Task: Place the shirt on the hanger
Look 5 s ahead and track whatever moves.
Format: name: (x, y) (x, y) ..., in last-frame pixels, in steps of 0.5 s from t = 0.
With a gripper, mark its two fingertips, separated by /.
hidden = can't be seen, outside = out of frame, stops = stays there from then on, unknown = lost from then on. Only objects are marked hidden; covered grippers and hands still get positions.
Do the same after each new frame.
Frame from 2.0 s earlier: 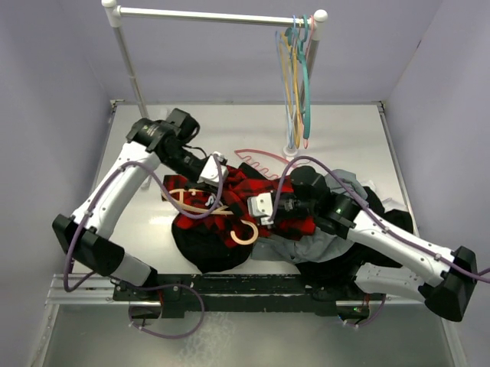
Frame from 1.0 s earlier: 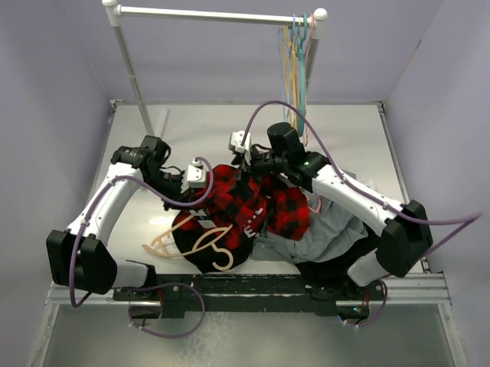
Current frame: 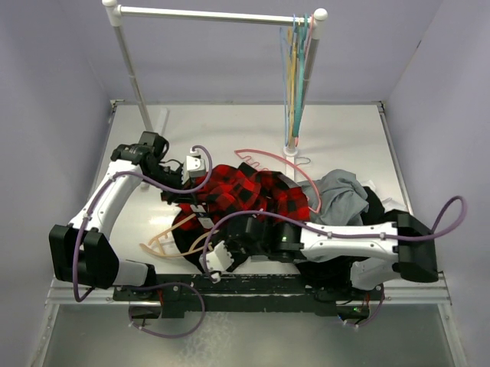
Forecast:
beige wooden hanger: (188, 238) (188, 238) (188, 239) (188, 239) (191, 233) (194, 224) (193, 223) (193, 223) (194, 224) (195, 218) (197, 220)
robot's left gripper: (197, 203)/(197, 203) (199, 203)/(199, 203) (200, 203)/(200, 203) (200, 203)/(200, 203) (200, 203)/(200, 203) (193, 167)/(193, 167) (186, 156)/(186, 156) (188, 161)/(188, 161) stops
robot's right gripper: (228, 245)/(220, 230) (217, 237)/(210, 224) (225, 246)/(217, 232) (222, 247)/(214, 232) (223, 231)/(221, 227) (241, 200)/(241, 199) (243, 223)/(239, 197) (245, 247)/(230, 223) (233, 255)/(218, 235) (225, 242)/(224, 242) (223, 240)/(223, 240)

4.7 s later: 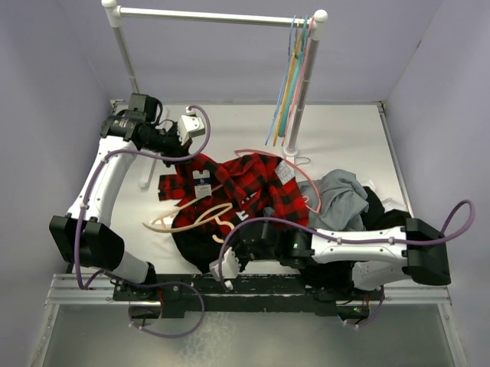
beige wooden hanger: (195, 215) (198, 225) (201, 205) (203, 191) (205, 179) (210, 165) (215, 151) (237, 160) (256, 205) (264, 235) (256, 233)
robot's left gripper: (191, 160)/(191, 160) (190, 161)/(190, 161) (197, 166)/(197, 166) (205, 155)/(205, 155) (218, 162)/(218, 162) (223, 168)/(223, 168) (223, 170)/(223, 170) (201, 142)/(201, 142) (193, 141)/(193, 141) (206, 169)/(206, 169) (208, 175)/(208, 175)
robot's right gripper: (223, 239)/(223, 238) (232, 238)/(232, 237) (249, 217)/(249, 216) (260, 208)/(260, 207) (253, 202)/(253, 202) (231, 166)/(231, 165) (223, 152)/(224, 151) (276, 162)/(276, 161) (264, 211)/(264, 211) (253, 209)/(253, 209) (236, 218)/(243, 191)

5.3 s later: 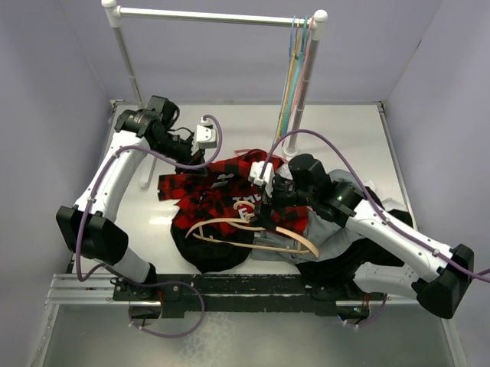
red and black plaid shirt: (234, 196) (234, 196) (233, 195) (233, 193) (233, 193) (233, 194) (233, 196) (233, 196) (233, 196) (231, 190) (229, 186)
beige wooden hanger: (251, 232) (251, 232) (250, 227) (247, 198) (256, 178) (264, 161) (267, 158) (266, 159) (265, 160) (264, 167) (264, 175)
robot's left gripper: (209, 174)/(209, 174) (208, 173)/(208, 173) (208, 175)/(208, 176) (215, 161)/(215, 161) (237, 159)/(239, 162) (217, 132)/(231, 149) (178, 141)/(194, 155) (183, 168)/(197, 175) (193, 177)/(196, 178) (196, 162)/(196, 162) (199, 145)/(199, 145)
robot's right gripper: (249, 222)/(255, 193) (263, 235)/(266, 214) (262, 226)/(263, 225) (283, 199)/(283, 198) (321, 187)/(322, 186) (302, 178)/(302, 177) (303, 177)/(304, 176) (300, 178)/(301, 177) (301, 179)/(302, 178) (296, 183)/(297, 182) (286, 176)/(286, 175)

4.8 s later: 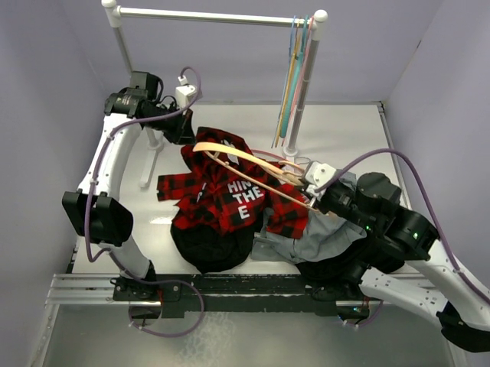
red and black plaid shirt: (230, 187) (229, 185) (229, 184) (230, 187) (226, 186) (224, 185) (221, 184) (221, 184) (216, 180) stops
beige wooden hanger: (264, 173) (265, 180) (267, 176) (255, 172) (238, 166) (227, 164) (217, 162) (211, 162) (207, 160) (205, 161) (204, 163)
robot's left gripper: (196, 143)/(196, 143) (197, 139)/(197, 139) (194, 136)/(194, 136) (222, 143)/(222, 143) (224, 164)/(224, 164) (223, 178)/(223, 178) (210, 145)/(210, 145) (210, 152)/(210, 153) (205, 141)/(217, 170) (214, 98)/(218, 136) (211, 99)/(210, 134)
robot's right gripper: (295, 182)/(296, 181) (284, 180)/(285, 179) (291, 180)/(292, 179) (270, 172)/(271, 171) (253, 164)/(254, 163) (239, 158)/(240, 157) (234, 162)/(235, 161) (222, 162)/(223, 161) (220, 154)/(221, 153) (216, 156)/(216, 155) (219, 160)/(219, 159)

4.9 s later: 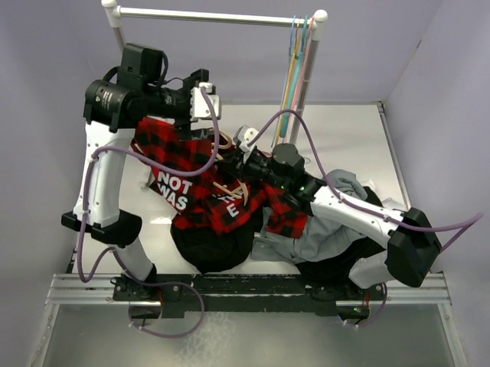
red and black plaid shirt: (213, 180) (214, 186) (214, 186) (214, 186) (214, 188) (215, 191) (215, 188) (212, 182) (212, 184) stops
beige wooden hanger: (204, 162) (204, 170) (205, 170) (206, 171) (203, 173) (200, 175) (202, 164) (201, 151) (203, 154) (200, 156) (197, 159)
teal plastic hanger: (294, 78) (294, 78) (294, 78) (294, 78) (294, 78) (294, 78) (300, 78) (306, 75) stops
robot's left gripper: (216, 96)/(215, 132) (197, 107)/(201, 139) (202, 124)/(207, 147) (206, 141)/(208, 152) (204, 154)/(207, 163) (206, 169)/(206, 171) (211, 163)/(211, 165) (205, 146)/(205, 150) (207, 150)/(207, 153) (207, 150)/(207, 154) (200, 156)/(200, 159)
robot's right gripper: (218, 159)/(218, 158) (222, 167)/(223, 166) (223, 167)/(223, 165) (223, 167)/(223, 166) (224, 165)/(224, 164) (221, 169)/(221, 168) (243, 162)/(264, 133) (272, 195)/(291, 174) (253, 182)/(268, 167) (252, 169)/(252, 169) (273, 157)/(273, 157)

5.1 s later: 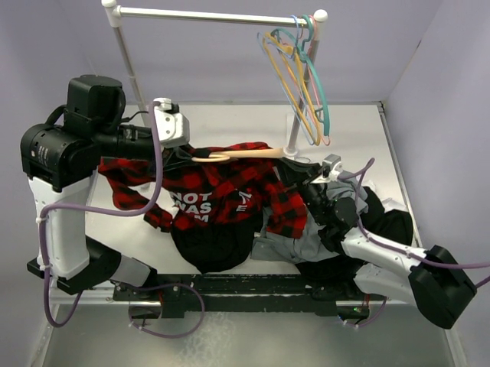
red and black plaid shirt: (210, 187) (212, 185) (213, 183) (216, 182) (218, 181) (220, 188) (222, 194) stops
beige wooden hanger: (196, 160) (195, 159) (194, 157) (196, 153) (201, 152) (206, 158) (210, 165) (214, 167) (216, 165) (218, 162) (220, 165)
robot's left gripper: (199, 156)/(200, 159) (199, 158)/(199, 161) (199, 149)/(200, 152) (196, 148)/(196, 151) (212, 140)/(213, 142) (222, 145)/(222, 148) (221, 161)/(221, 164) (224, 162)/(224, 165) (228, 161)/(227, 164) (230, 159)/(230, 161) (234, 133)/(234, 165)
robot's right gripper: (277, 155)/(277, 155) (290, 143)/(290, 143) (286, 142)/(286, 142) (288, 139)/(288, 139) (249, 165)/(249, 165) (271, 203)/(287, 171) (290, 170)/(299, 139) (279, 177)/(280, 166) (264, 173)/(264, 168) (251, 172)/(251, 167) (259, 181)/(259, 178)

